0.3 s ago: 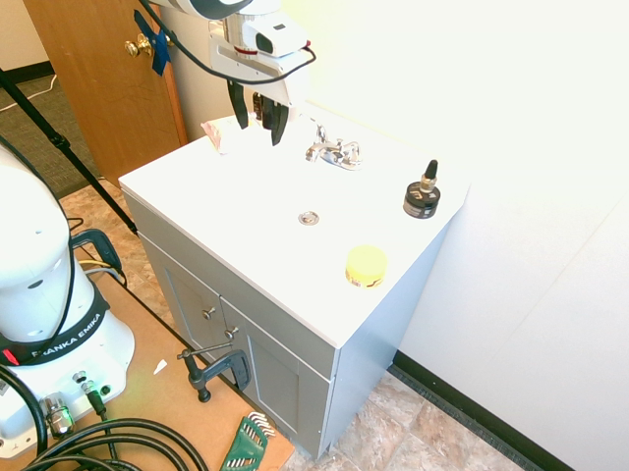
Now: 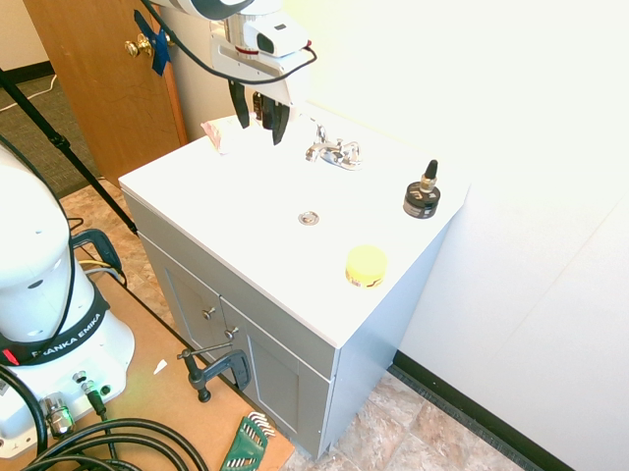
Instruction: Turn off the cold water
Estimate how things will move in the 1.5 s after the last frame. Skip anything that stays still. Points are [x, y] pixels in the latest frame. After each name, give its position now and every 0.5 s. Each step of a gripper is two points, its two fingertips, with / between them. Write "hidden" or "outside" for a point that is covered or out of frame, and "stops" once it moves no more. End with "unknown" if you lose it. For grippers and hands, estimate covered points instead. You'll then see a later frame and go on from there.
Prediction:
gripper: [281, 143]/[253, 127] [329, 135]/[306, 119] [364, 156]/[344, 142] [381, 174]/[361, 159]

